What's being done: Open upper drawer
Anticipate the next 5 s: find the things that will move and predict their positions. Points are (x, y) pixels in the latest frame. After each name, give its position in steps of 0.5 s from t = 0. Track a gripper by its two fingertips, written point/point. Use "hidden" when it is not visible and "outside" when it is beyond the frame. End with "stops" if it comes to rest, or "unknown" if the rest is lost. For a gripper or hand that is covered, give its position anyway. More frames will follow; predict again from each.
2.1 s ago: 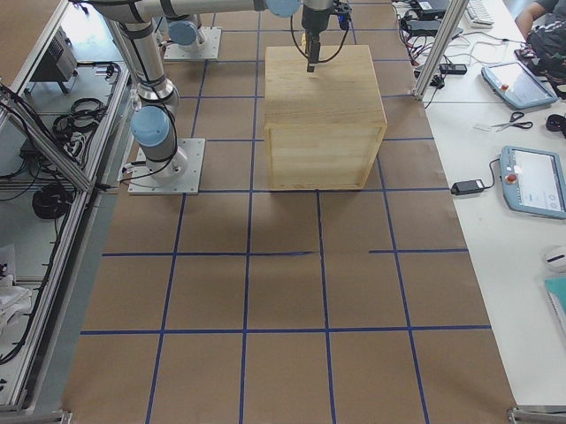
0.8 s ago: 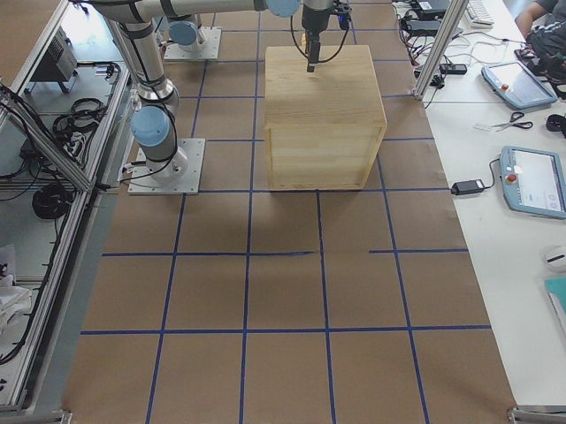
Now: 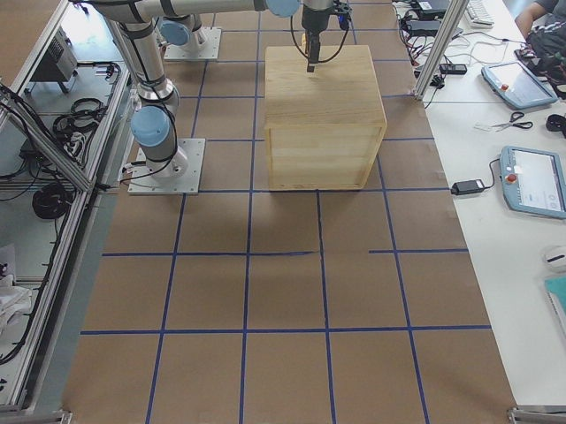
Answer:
wooden drawer: hidden hidden hidden hidden hidden hidden hidden hidden (317, 69) (317, 63) (316, 57)
robot's left gripper: (325, 5)/(332, 8) (325, 31)/(333, 33) (323, 47)/(331, 51) (320, 55)/(327, 59) (318, 58)/(325, 62) (319, 57)/(325, 61) (319, 57)/(325, 61) (320, 56)/(325, 61) (322, 53)/(327, 59) (325, 47)/(331, 52) (324, 44)/(331, 49)

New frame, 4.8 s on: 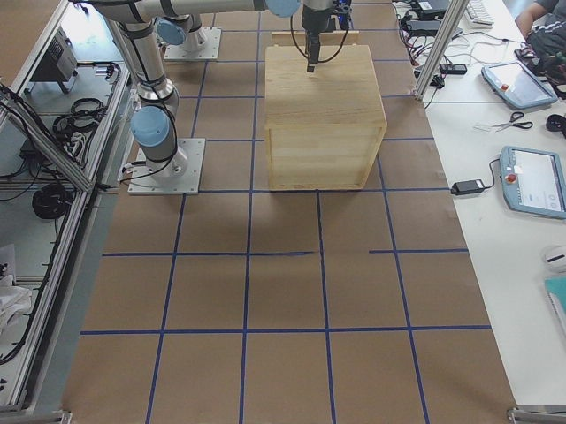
wooden drawer: (317, 59) (316, 55) (316, 51) (315, 48) stops
robot's left gripper: (325, 45)/(332, 50) (324, 40)/(331, 44) (323, 35)/(330, 39) (321, 32)/(330, 36) (321, 29)/(329, 33) (318, 27)/(327, 32) (317, 15)/(326, 19) outside outside outside outside

